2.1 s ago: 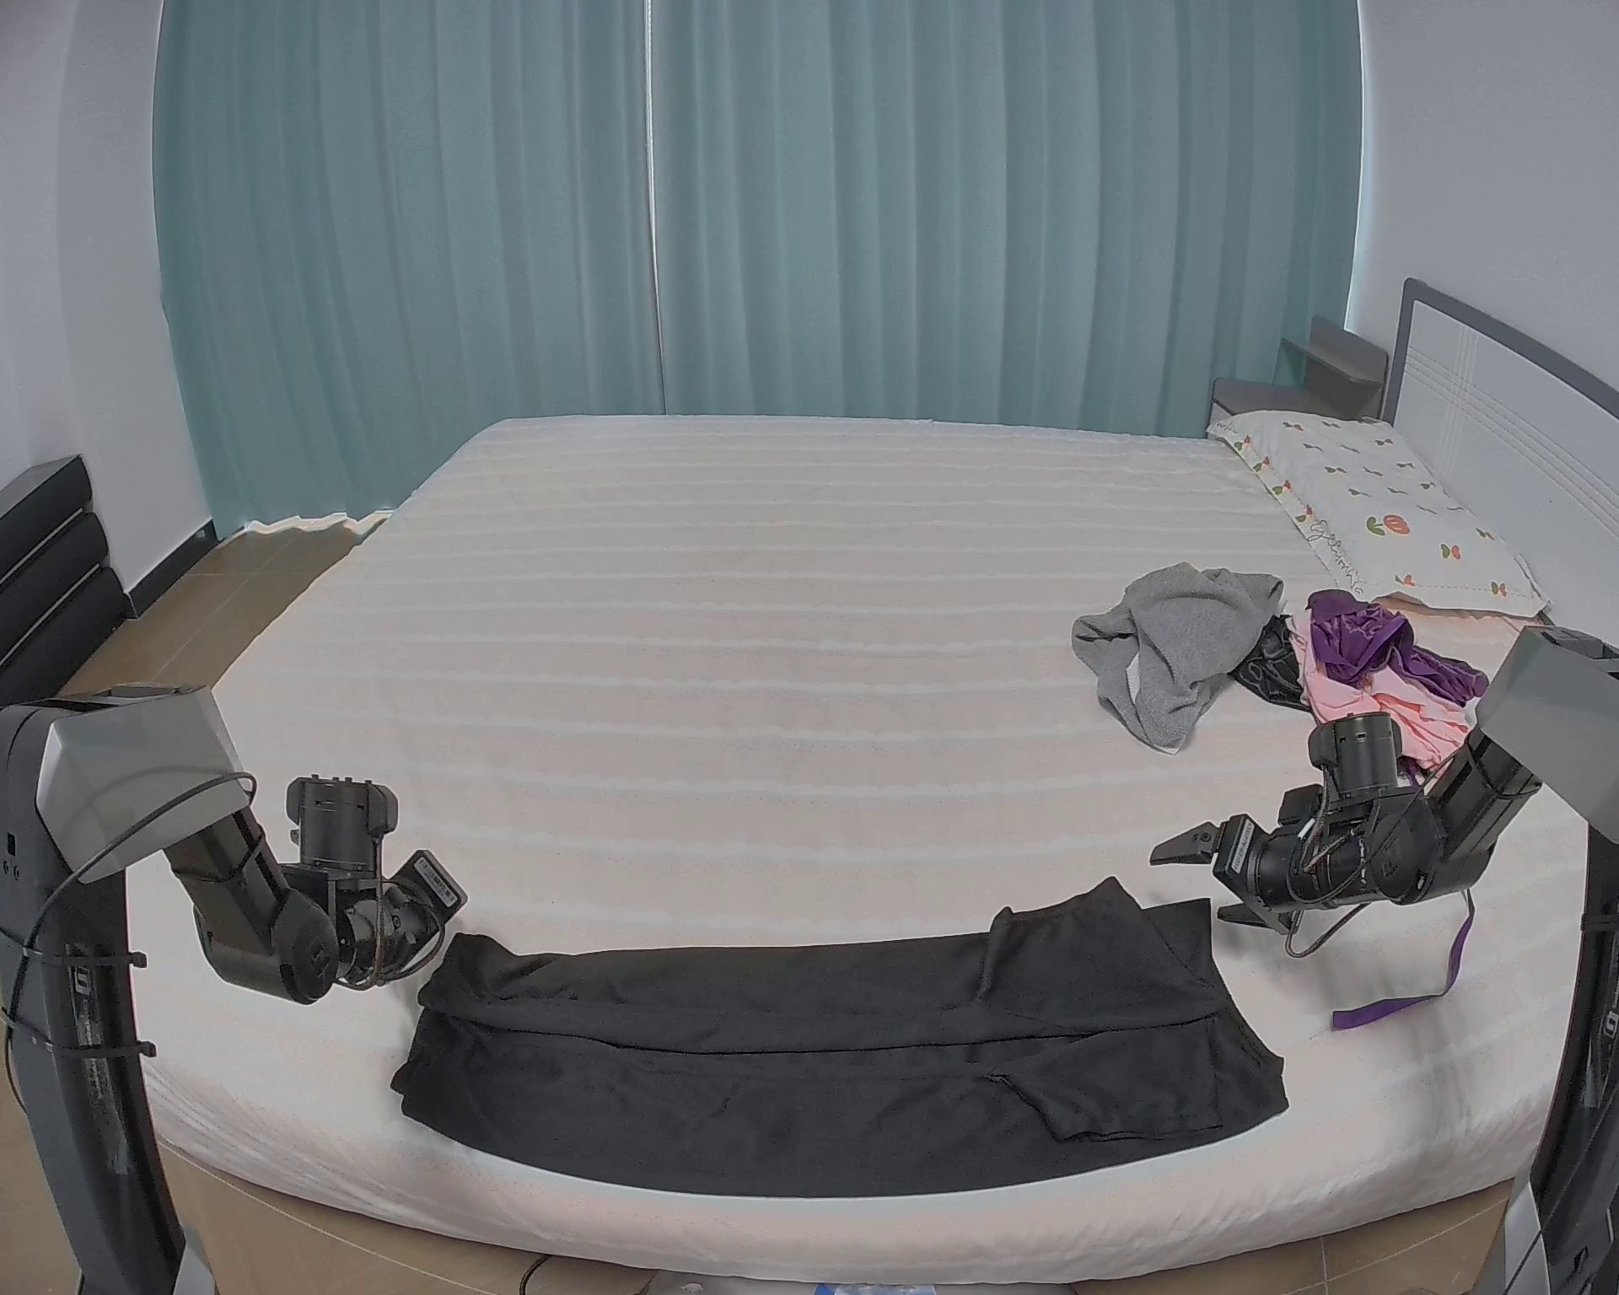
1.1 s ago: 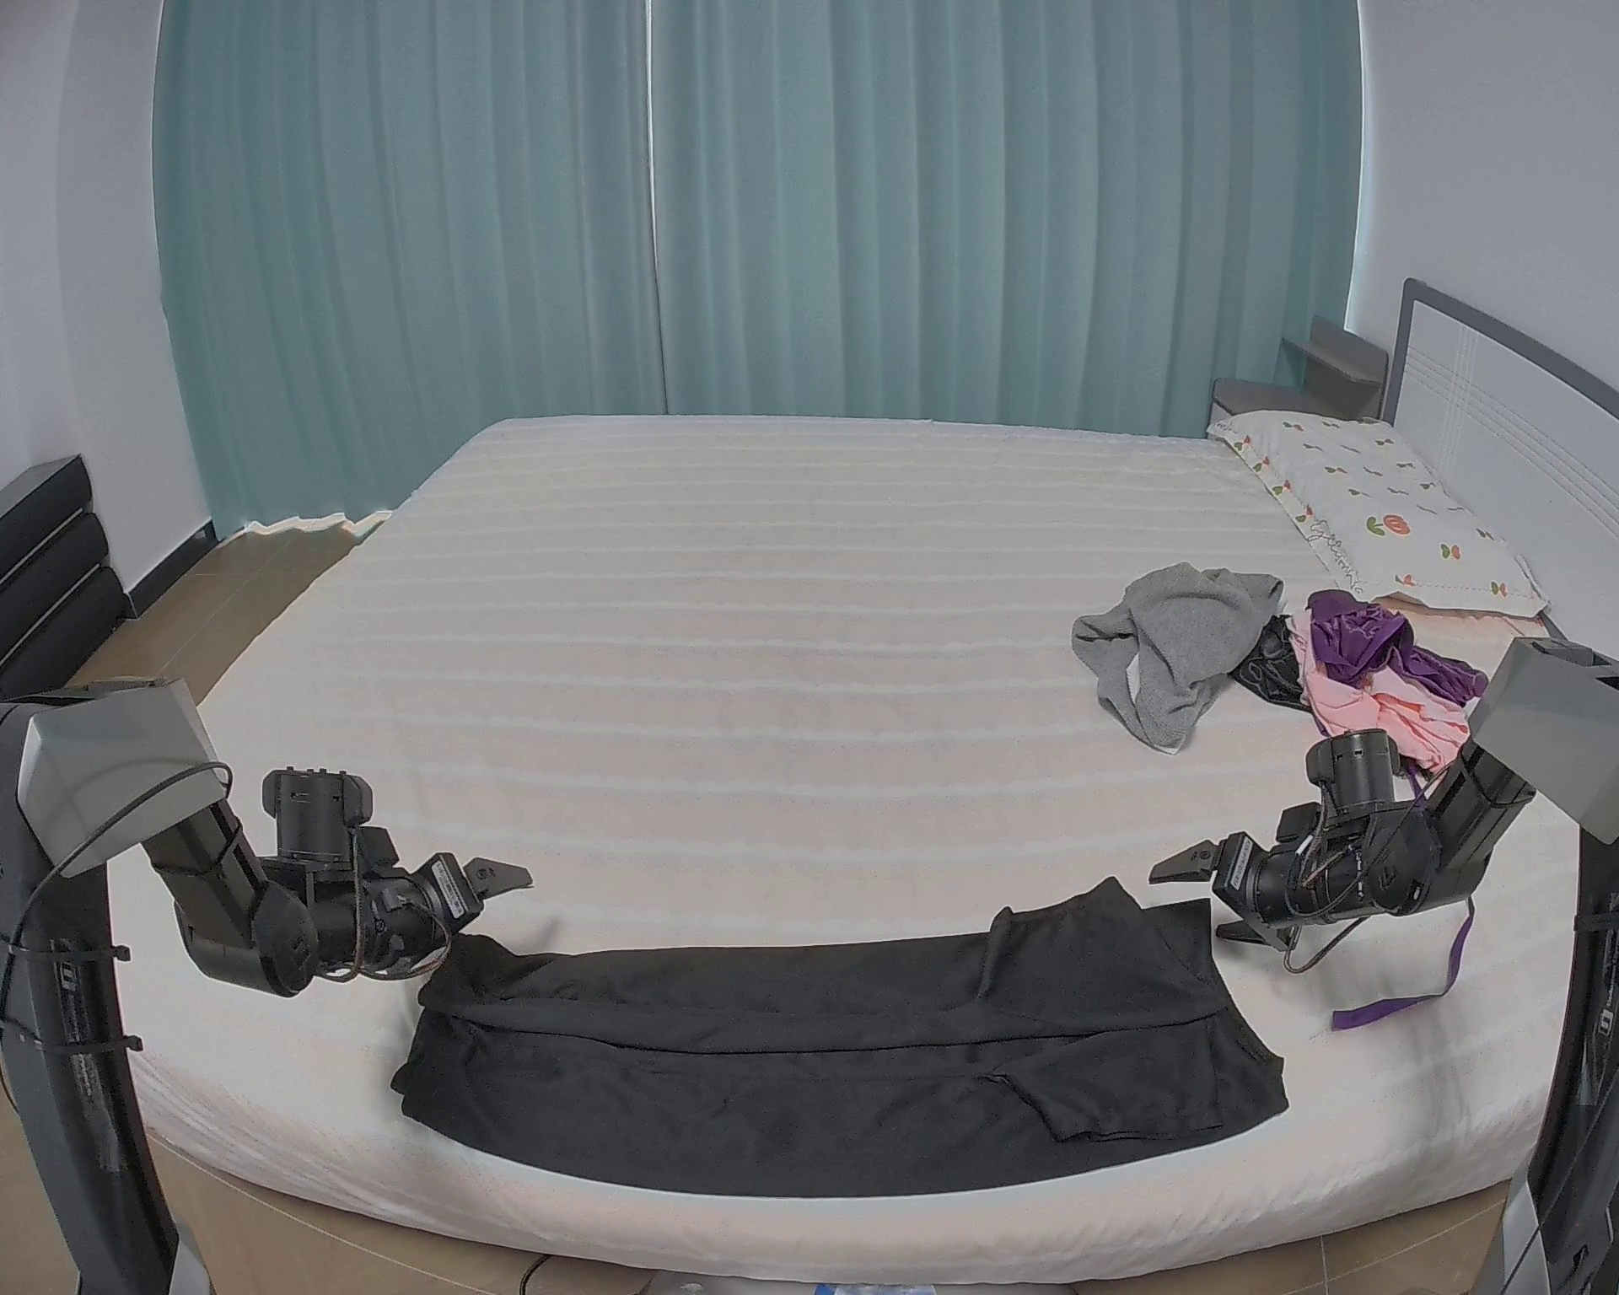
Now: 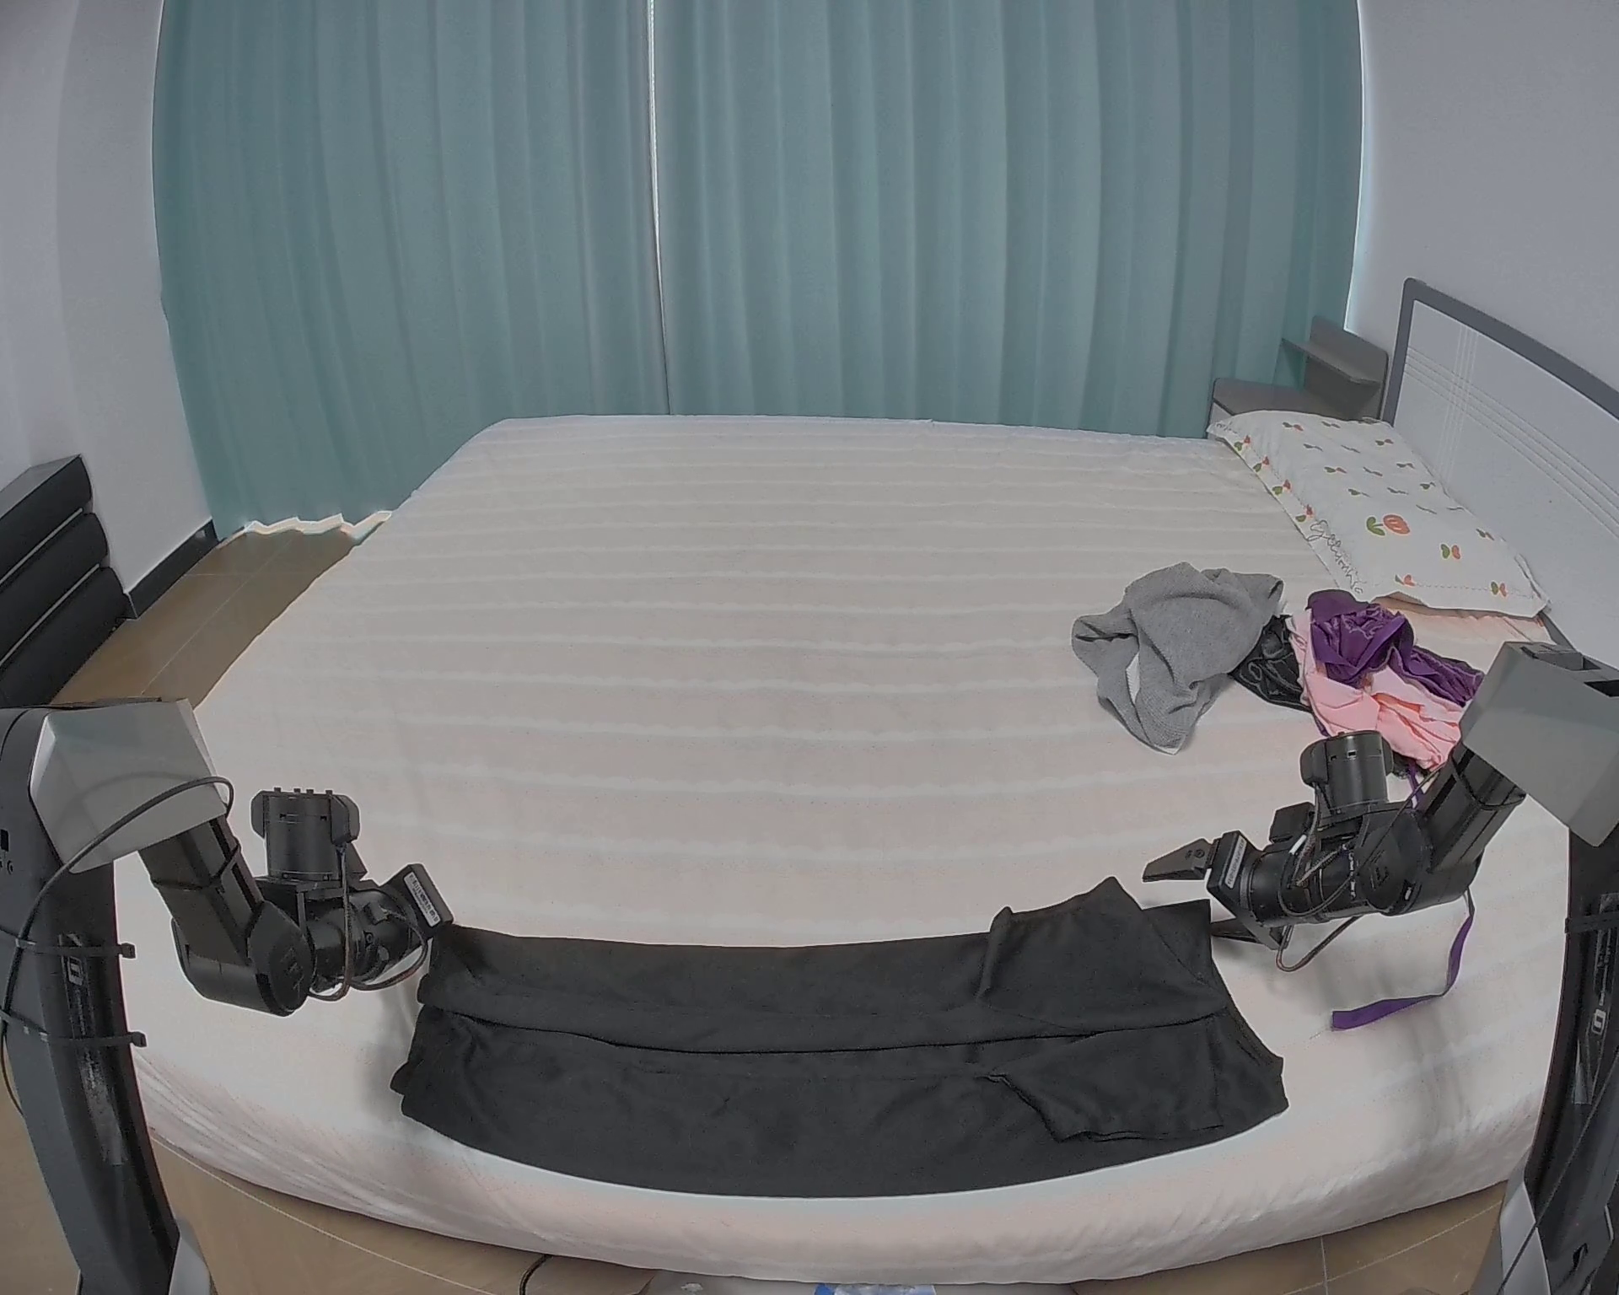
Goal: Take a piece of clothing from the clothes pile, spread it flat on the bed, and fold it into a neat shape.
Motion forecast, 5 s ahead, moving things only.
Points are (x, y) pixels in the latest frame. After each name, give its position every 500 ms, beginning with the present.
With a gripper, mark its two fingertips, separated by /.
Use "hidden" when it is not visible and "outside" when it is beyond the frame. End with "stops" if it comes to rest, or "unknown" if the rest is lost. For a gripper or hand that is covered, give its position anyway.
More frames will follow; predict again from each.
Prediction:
robot's left gripper: (439, 916)/(443, 913) (438, 913)/(442, 910) (435, 912)/(439, 909) (427, 916)/(443, 903) (406, 938)/(471, 877) (408, 935)/(471, 871) (408, 935)/(471, 872) (408, 938)/(471, 874) (408, 940)/(472, 876) (408, 940)/(472, 877) (394, 962)/(460, 895)
robot's right gripper: (1147, 877)/(1210, 930) (1154, 886)/(1192, 918) (1188, 886)/(1192, 889) (1189, 876)/(1197, 883) (1160, 831)/(1215, 881) (1123, 899)/(1183, 931) (1150, 943)/(1154, 944) (1173, 948)/(1177, 949) (1194, 965)/(1198, 966) (1197, 981)/(1205, 982) (1180, 926)/(1251, 959)

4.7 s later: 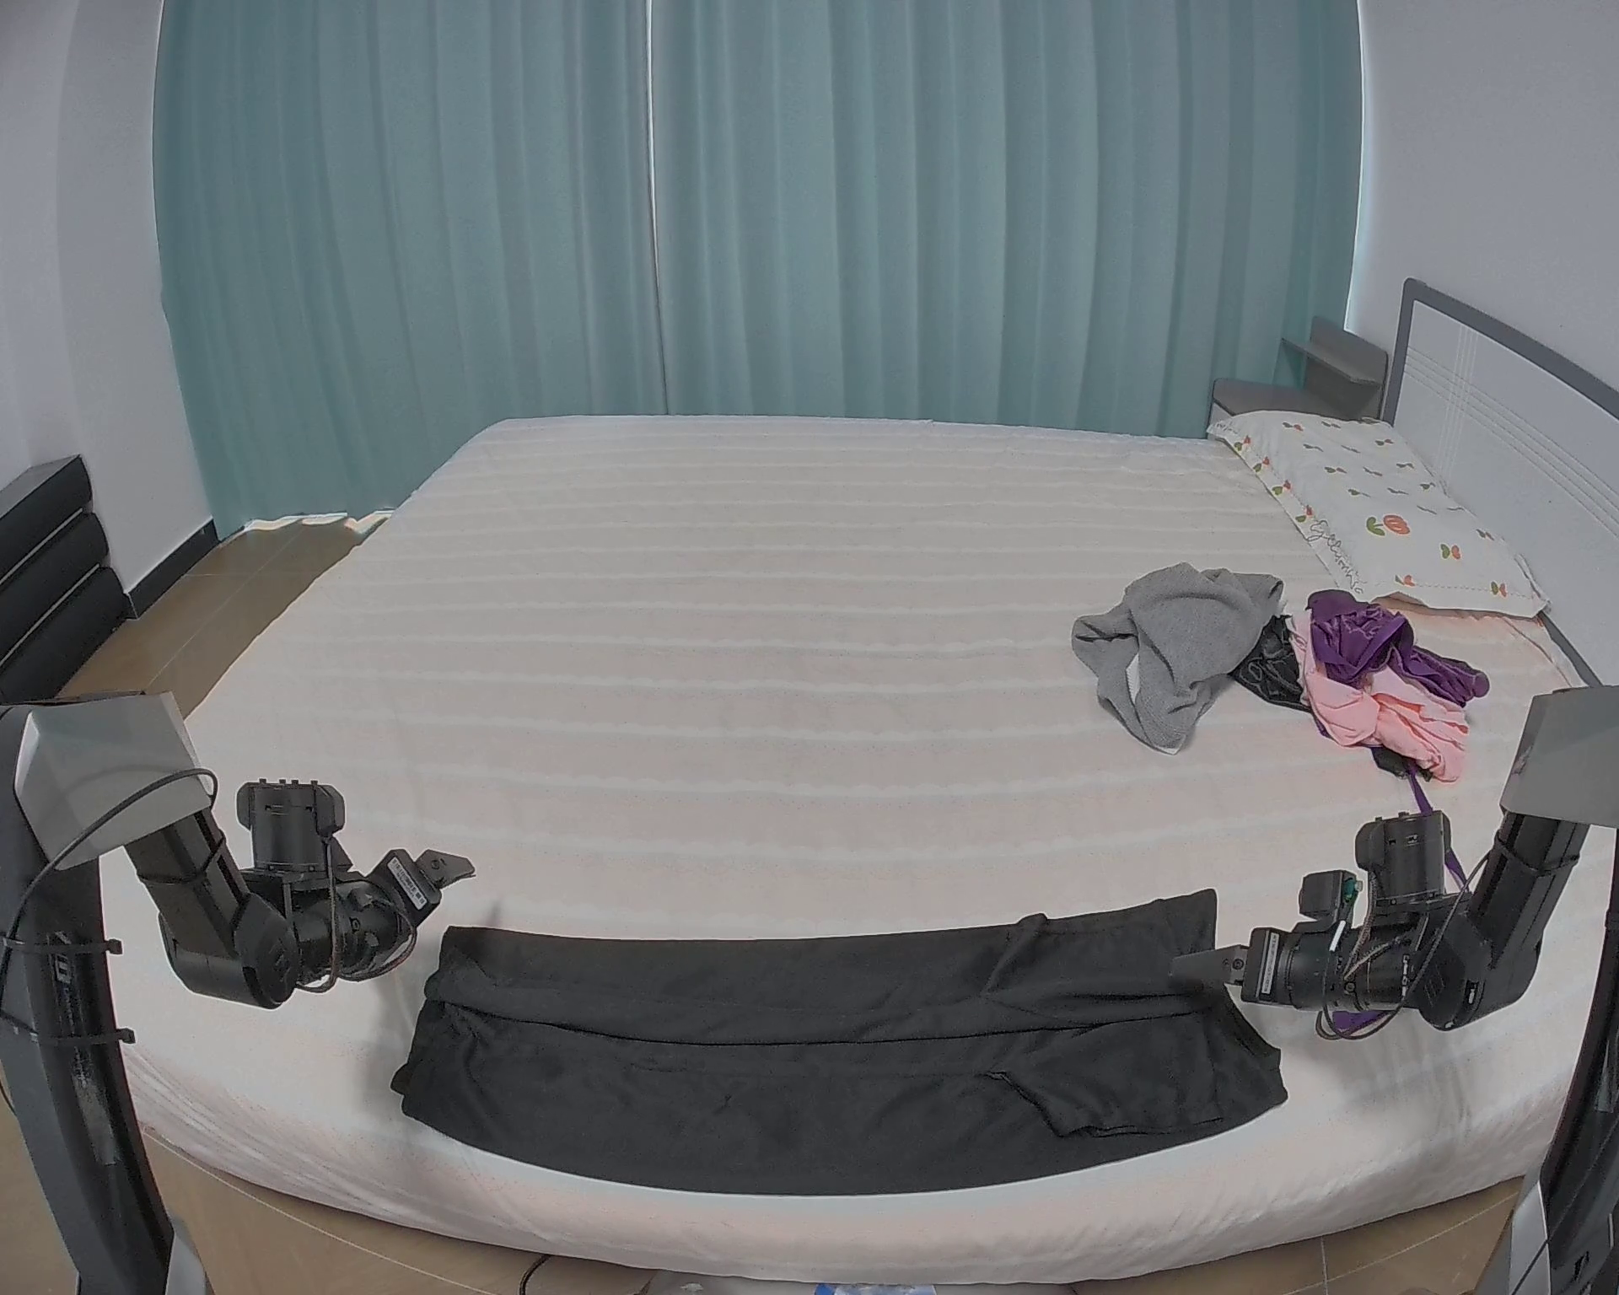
black shirt: (850, 1052) (850, 1052) (850, 1052) (850, 1052) (850, 1052) (850, 1052) (845, 1050) (832, 999) (829, 978) stops
robot's left gripper: (405, 936)/(468, 871) (393, 992)/(463, 926) (438, 975)/(474, 944) (437, 934)/(442, 930) (441, 921)/(446, 917) (442, 921)/(446, 917) (438, 888)/(443, 884) (423, 814)/(427, 809) (414, 786)/(418, 781) stops
robot's right gripper: (1176, 968)/(1229, 978) (1180, 914)/(1254, 958) (1168, 938)/(1244, 985) (1164, 949)/(1241, 1005) (1142, 945)/(1220, 1004) (1180, 977)/(1185, 982) (1186, 919)/(1192, 923) (1196, 826)/(1201, 830) (1186, 778)/(1191, 783) stops

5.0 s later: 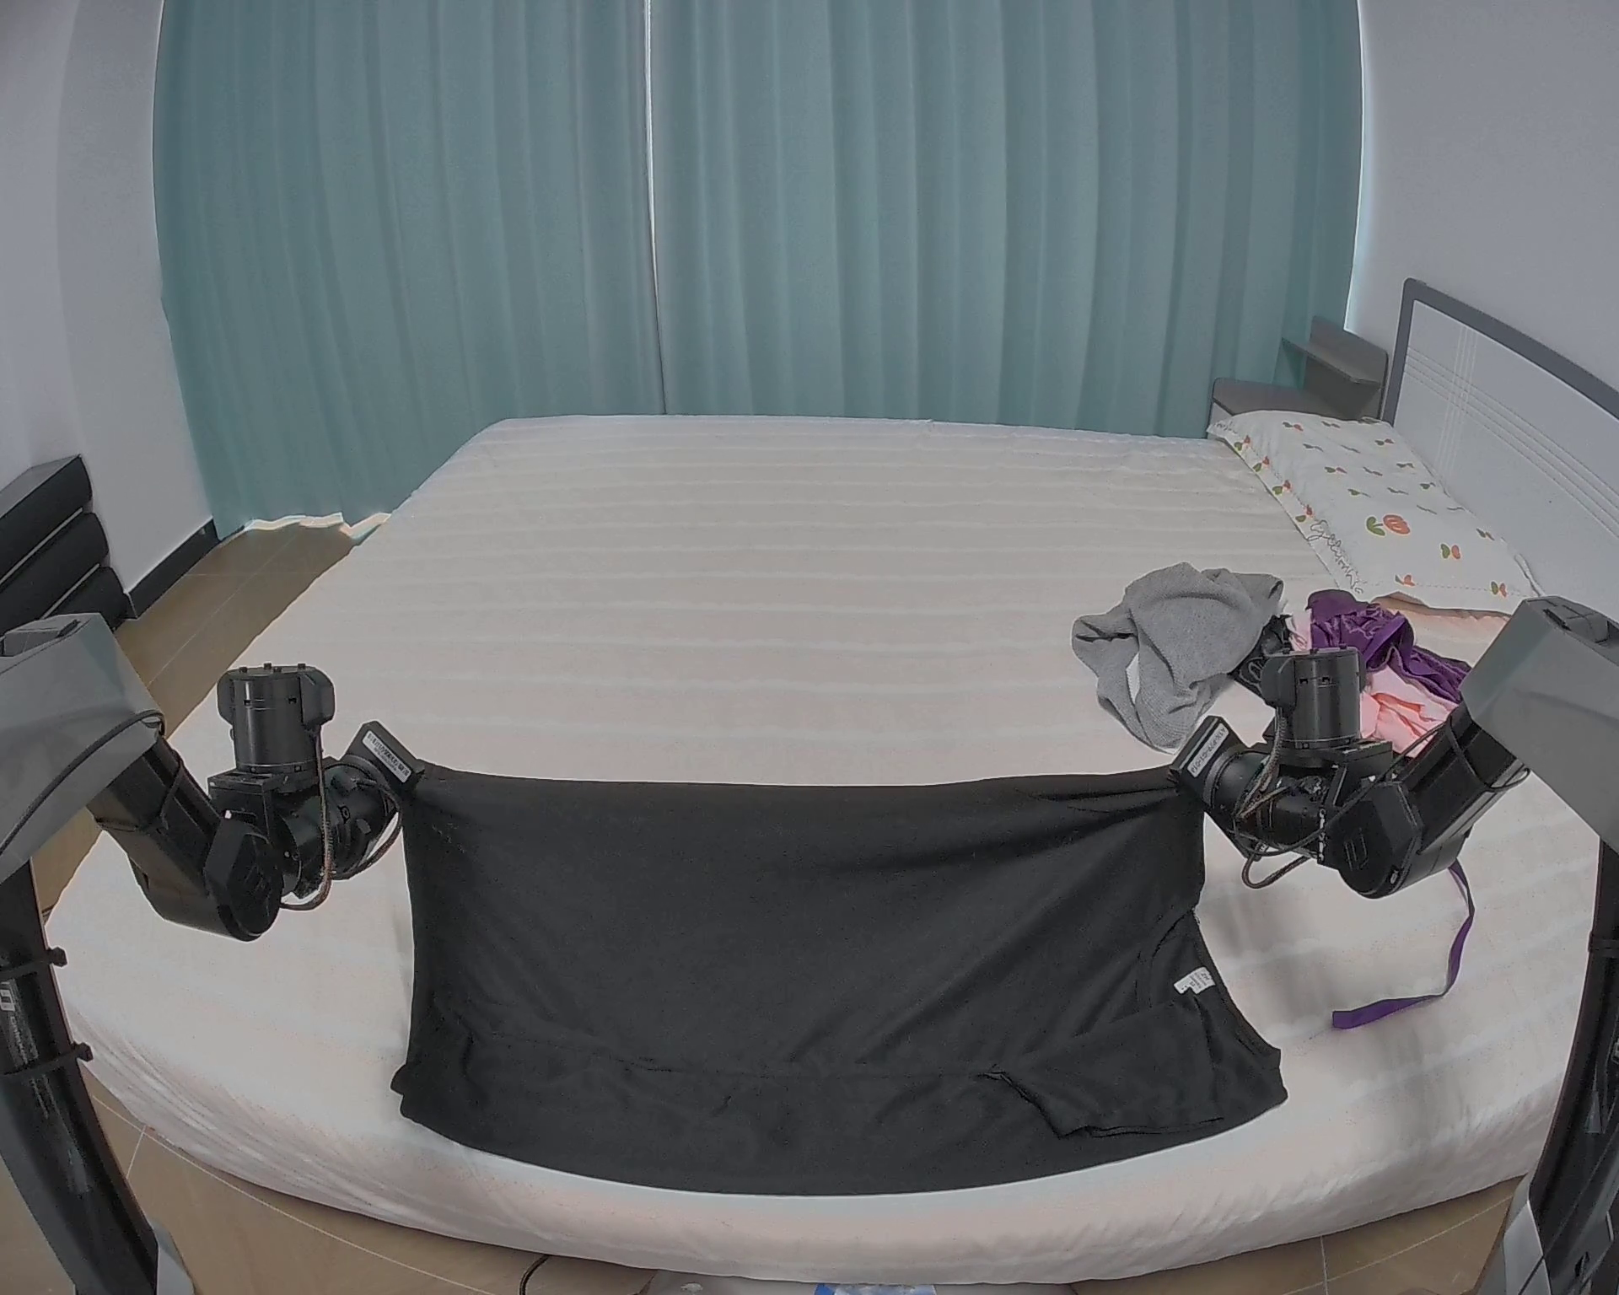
black shirt: (825, 971) (827, 994) (838, 1032) (843, 1048) stops
robot's left gripper: (404, 782)/(407, 777) (404, 815)/(407, 811) (408, 913)/(412, 909) (397, 980)/(439, 944) (384, 945)/(458, 878) (430, 944)/(492, 892) (434, 908)/(438, 904) (424, 897)/(427, 893) (425, 905)/(429, 900) (426, 910)/(430, 906) (433, 923)/(437, 919)
robot's right gripper: (1181, 775)/(1185, 780) (1188, 821)/(1193, 825) (1189, 933)/(1195, 938) (1174, 966)/(1203, 985) (1169, 873)/(1238, 938) (1170, 874)/(1233, 938) (1171, 881)/(1234, 945) (1163, 890)/(1227, 953) (1158, 877)/(1222, 939) (1171, 886)/(1190, 903) (1180, 883)/(1202, 903)

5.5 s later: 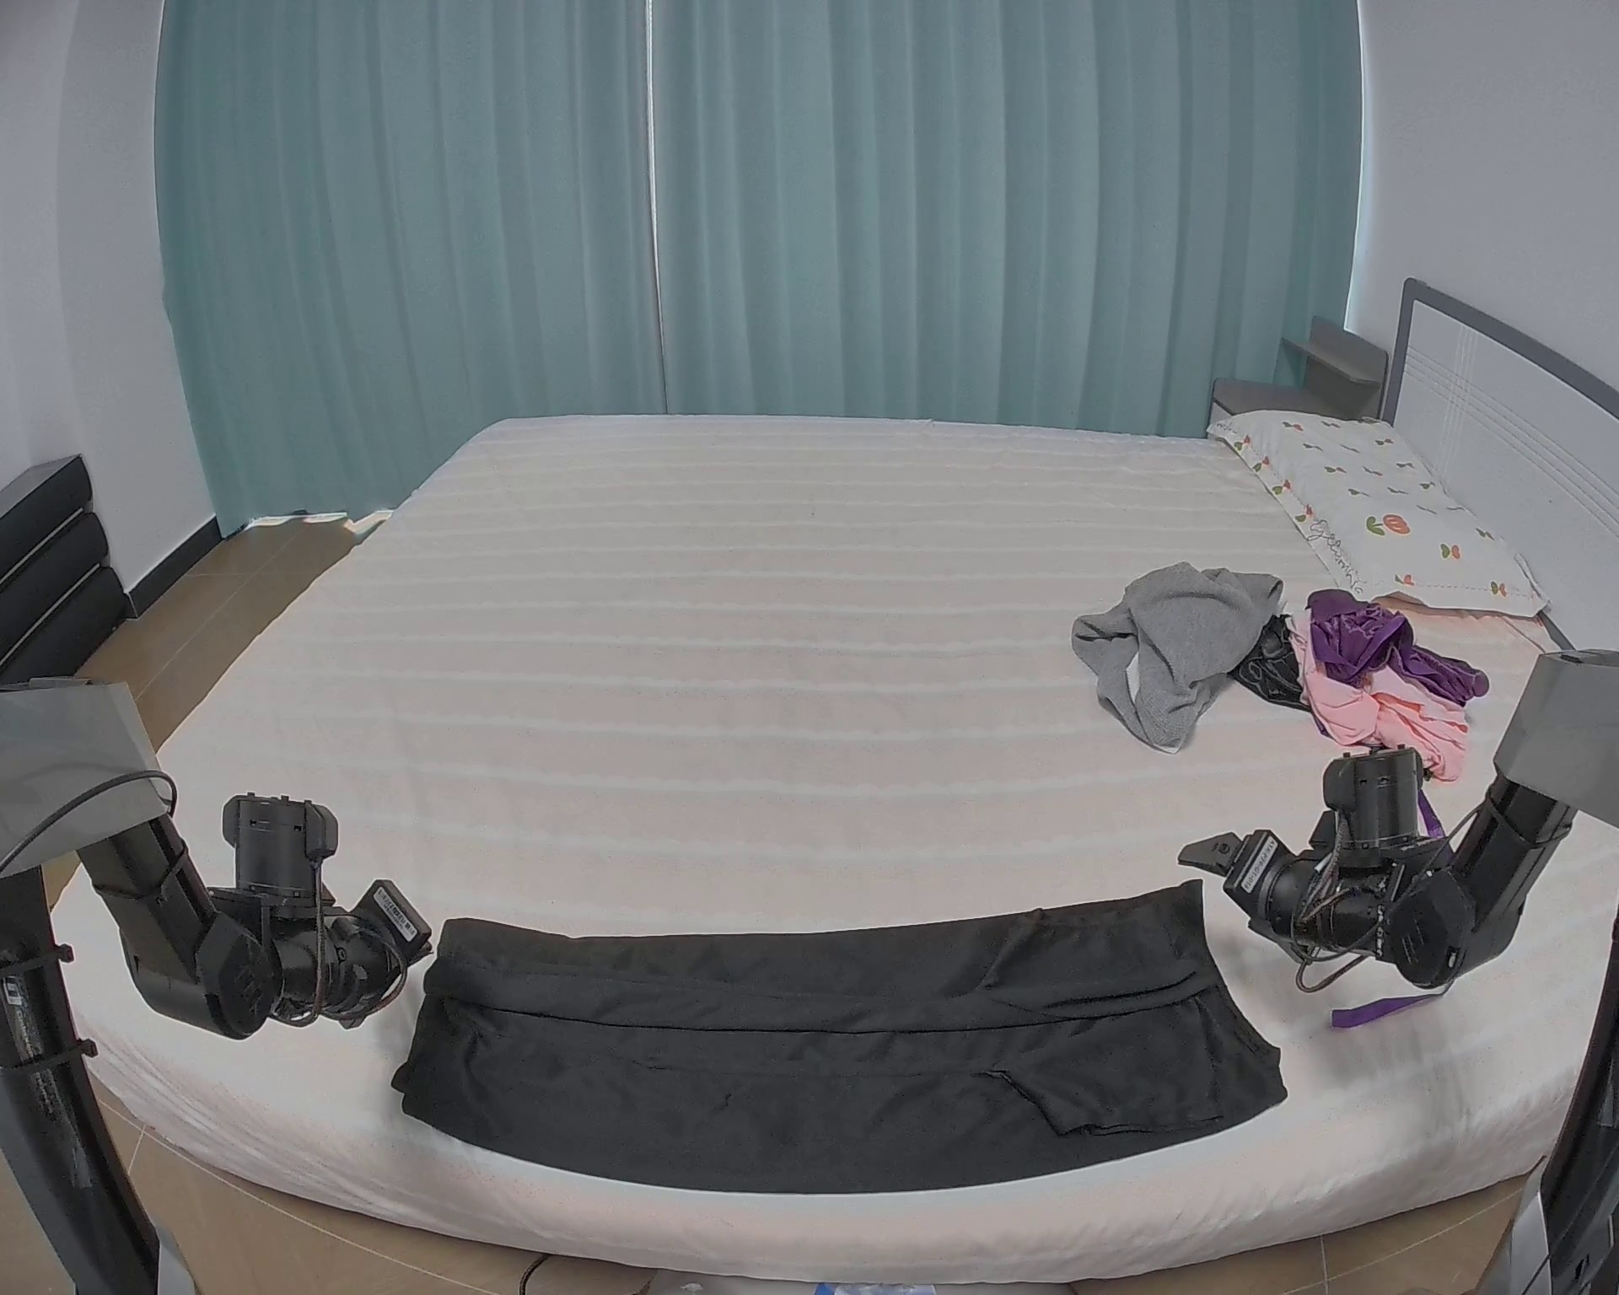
black shirt: (847, 1047) (842, 994) stops
robot's left gripper: (424, 951)/(427, 947) (419, 985)/(423, 981) (396, 1018)/(457, 940) (401, 1046)/(473, 987) (427, 1033)/(440, 1024) (415, 1039)/(420, 1036) (378, 1052)/(454, 995) (401, 968)/(482, 911) (441, 976)/(514, 935) (451, 950)/(456, 947) (444, 948)/(449, 945)
robot's right gripper: (1184, 858)/(1251, 922) (1193, 884)/(1249, 958) (1187, 916)/(1245, 989) stops

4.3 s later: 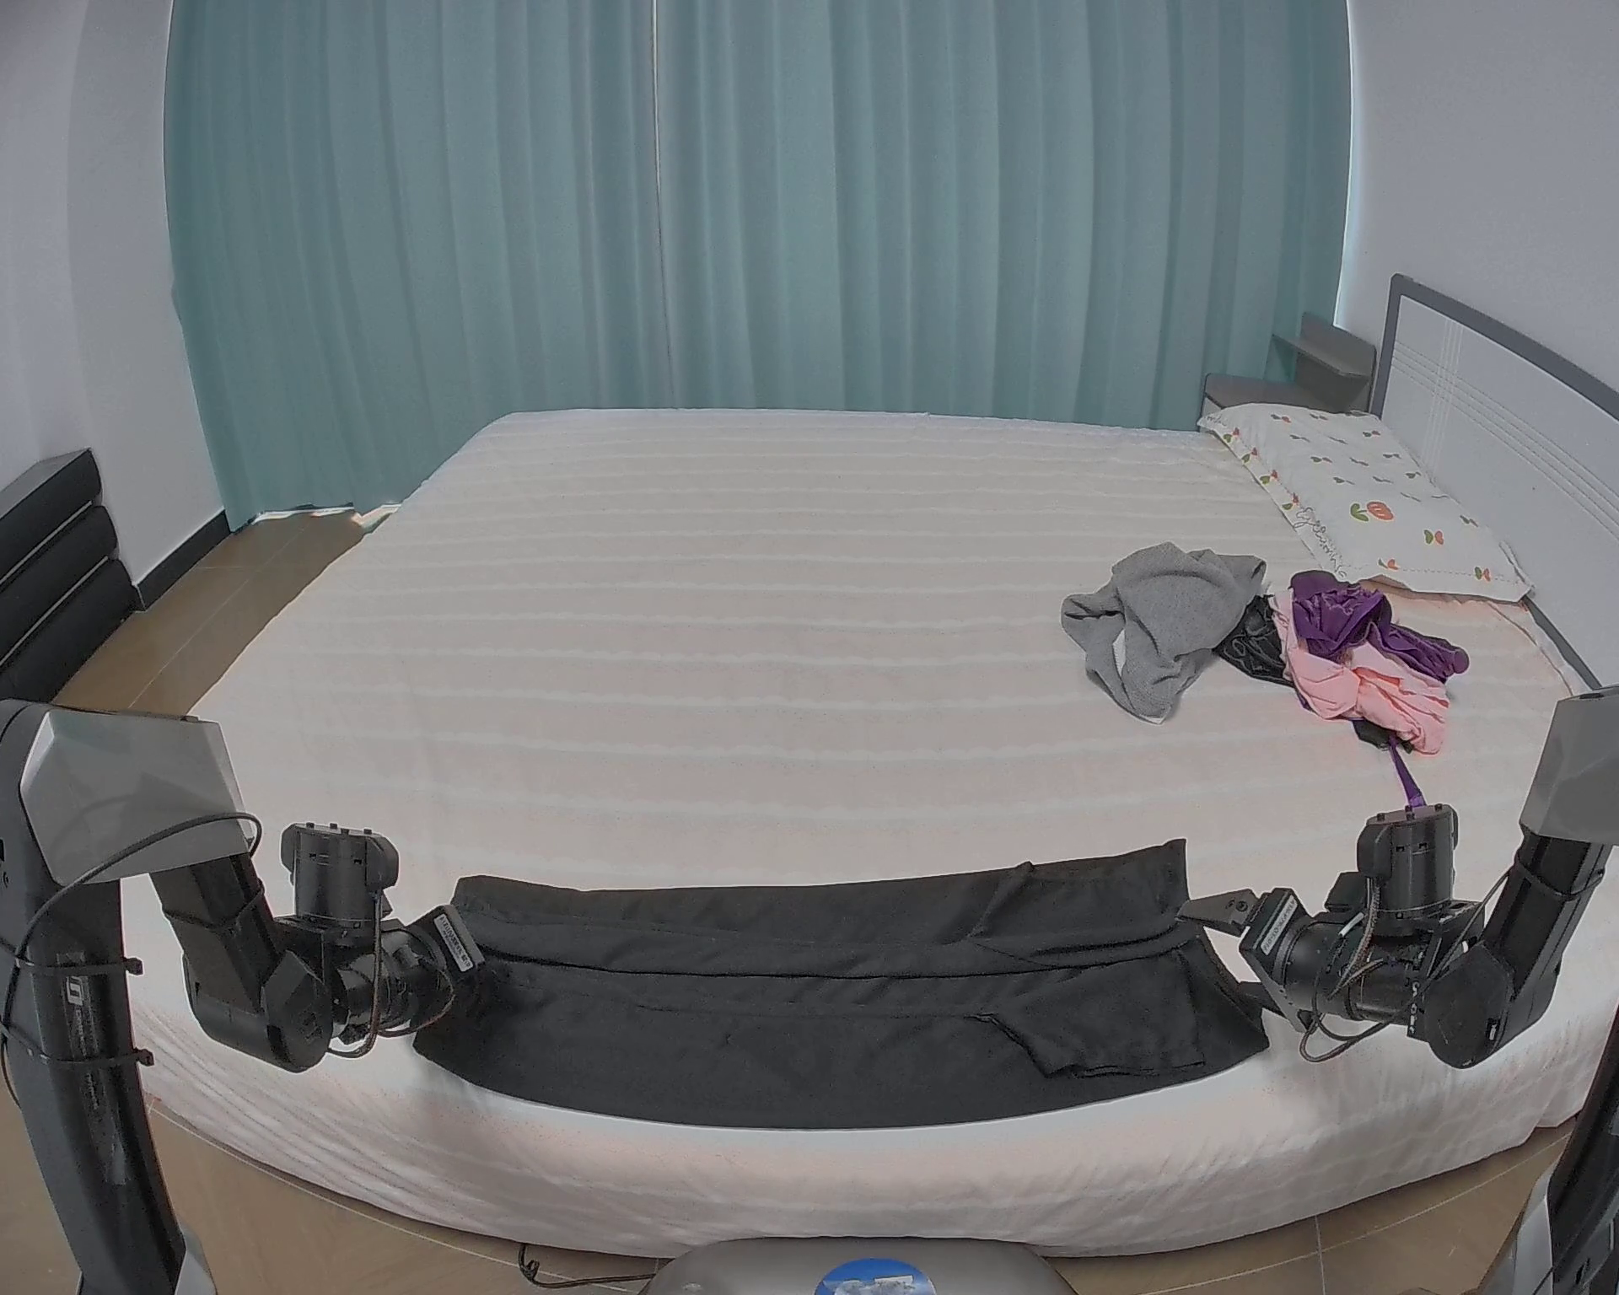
black shirt: (840, 991) (840, 991) (840, 991) (840, 991) (840, 991) (840, 991) (840, 991) (840, 991) (838, 975) (820, 963) (792, 962)
robot's left gripper: (459, 954)/(464, 951) (444, 949)/(449, 946) (430, 967)/(471, 939) (409, 944)/(480, 883) (434, 944)/(517, 910) (447, 952)/(533, 923) (485, 955)/(500, 950) (482, 951)/(489, 949) (482, 944)/(489, 941) (489, 906)/(496, 903) (499, 887)/(506, 884)

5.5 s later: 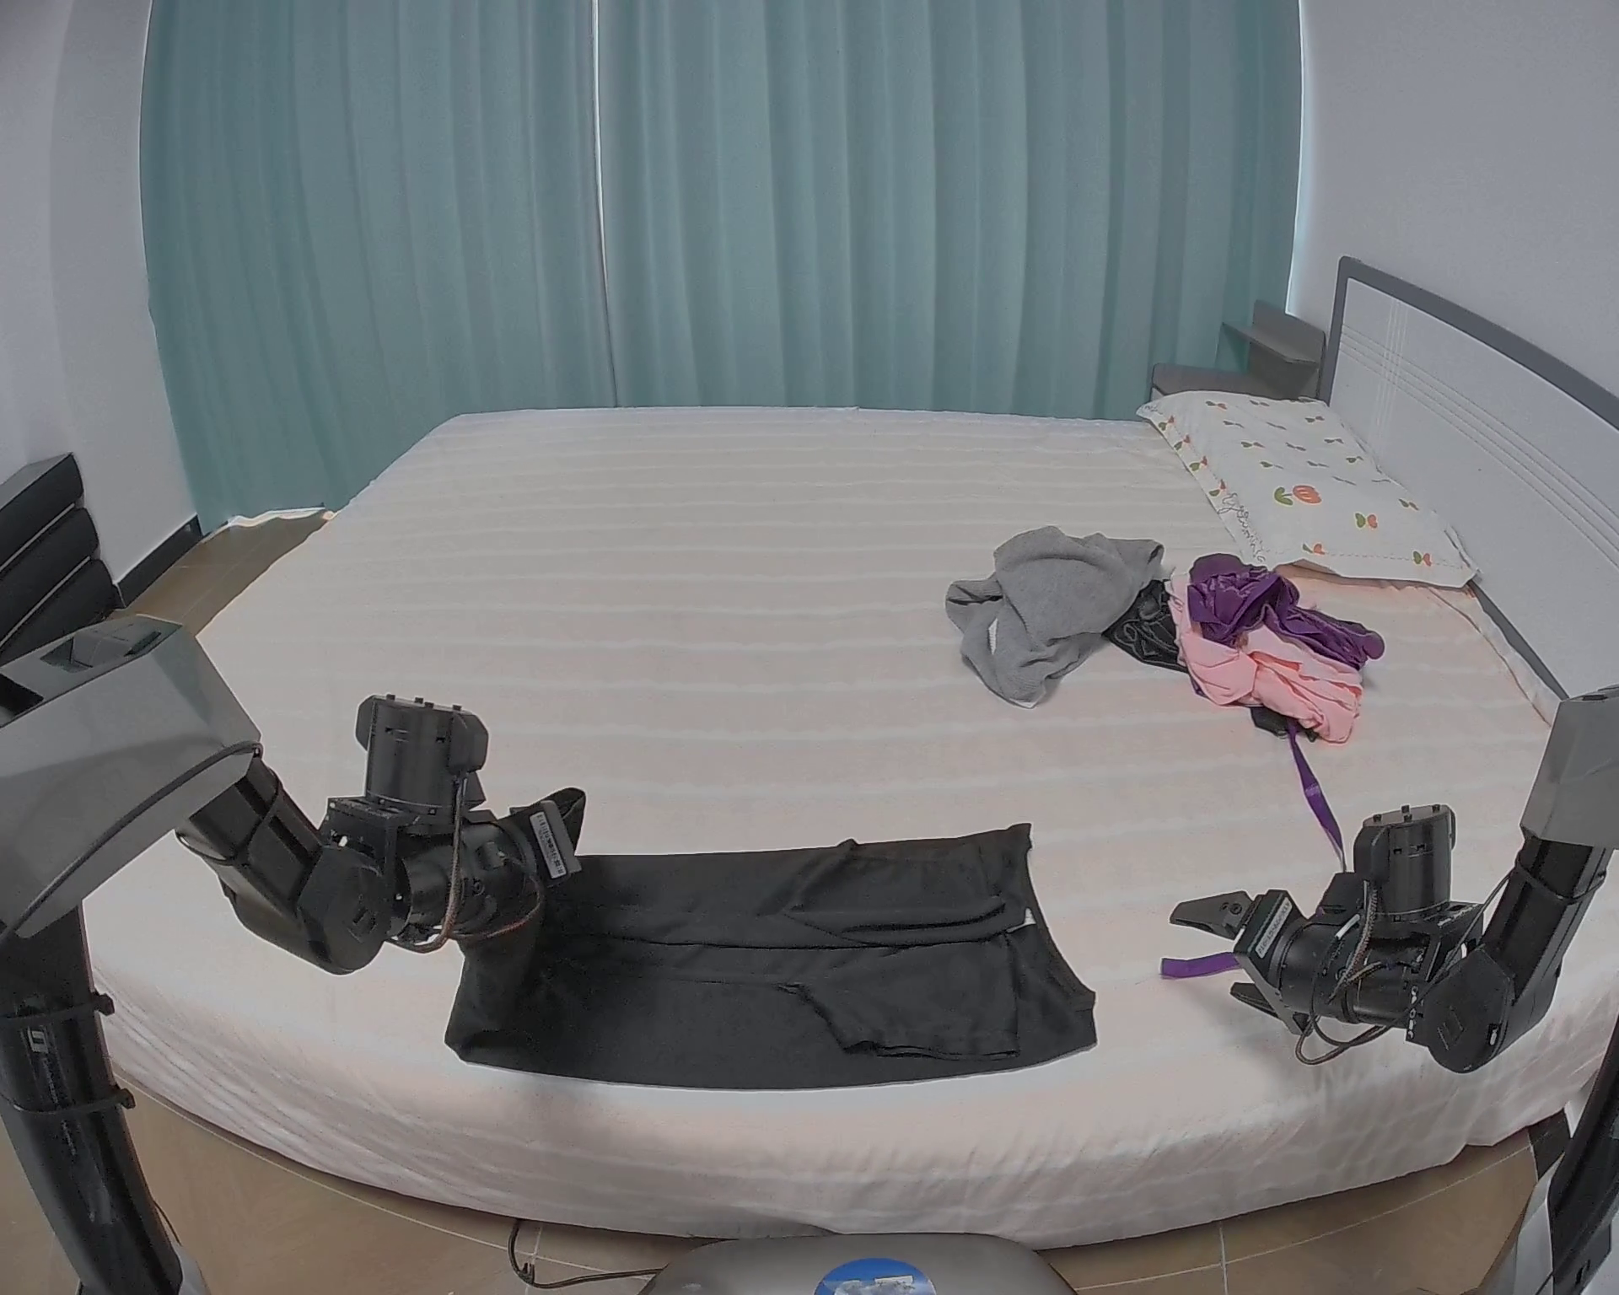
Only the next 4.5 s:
black shirt: (764, 961) (735, 965) (707, 968) (678, 971) (678, 976) (679, 976) (706, 979) (809, 981) (839, 987) (863, 991)
robot's left gripper: (556, 857)/(564, 854) (649, 833)/(659, 829) (724, 864)/(734, 861) (737, 891)/(821, 861) (693, 876)/(800, 813) (564, 907)/(643, 818) (516, 938)/(577, 839) (509, 945)/(567, 846) stops
robot's right gripper: (1179, 916)/(1237, 988) (1179, 916)/(1237, 988) (1177, 919)/(1235, 991) (1177, 921)/(1235, 993) (1167, 929)/(1227, 999) (1090, 955)/(1163, 1012) (993, 963)/(1077, 1004) (974, 990)/(1064, 1019) (999, 992)/(1092, 1012) (1013, 1012)/(1065, 1023)

